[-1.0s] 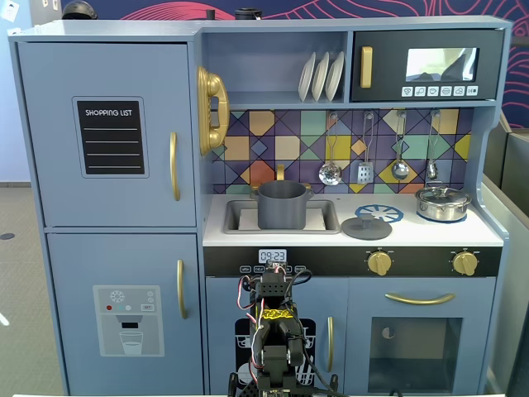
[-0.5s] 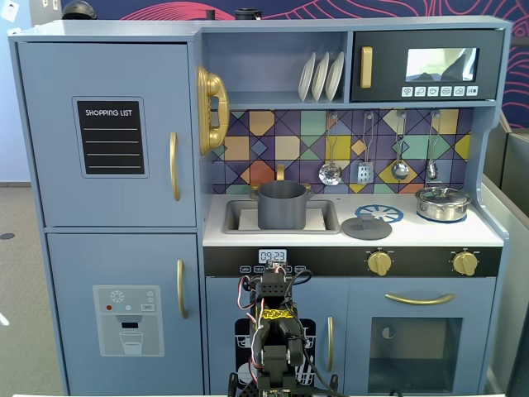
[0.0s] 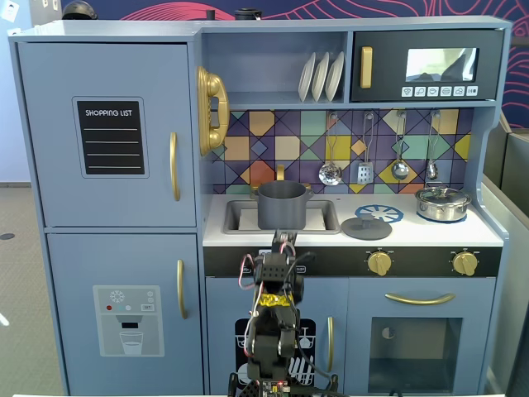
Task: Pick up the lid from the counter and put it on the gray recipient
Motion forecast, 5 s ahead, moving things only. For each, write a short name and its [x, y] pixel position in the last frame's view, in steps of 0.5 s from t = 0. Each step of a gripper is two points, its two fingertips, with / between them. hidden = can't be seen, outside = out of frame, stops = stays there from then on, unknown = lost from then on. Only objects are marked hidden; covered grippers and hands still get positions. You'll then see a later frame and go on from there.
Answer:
gray lid: [366, 227] [366, 227] [366, 227] [366, 227] [366, 227] [368, 228] [375, 229] [367, 217] [350, 195] [314, 183] [287, 181]
black robot gripper: [283, 268]/[288, 269] [298, 223]/[305, 224] [316, 209]/[332, 212] [340, 217]/[361, 221] [352, 219]/[371, 224] [361, 220]/[378, 225] [369, 221]/[380, 224] [362, 209]/[371, 210] [346, 187]/[355, 189] [311, 175]/[319, 176] [283, 172]/[291, 173]

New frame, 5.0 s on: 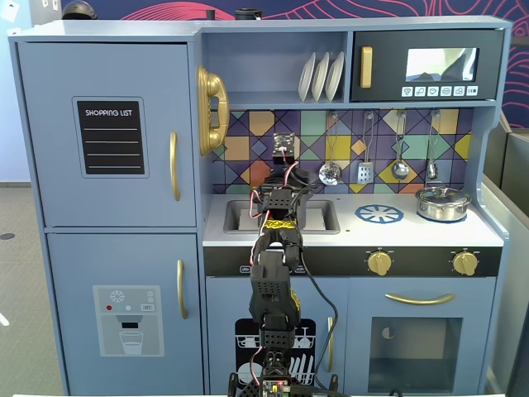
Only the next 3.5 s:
black robot gripper: [283, 172]/[291, 173] [280, 176]/[289, 176] [278, 180]/[286, 180] [276, 180]/[289, 180] [275, 180]/[295, 180] [263, 195]/[277, 195] [265, 230]/[274, 230] [272, 274]/[278, 274]

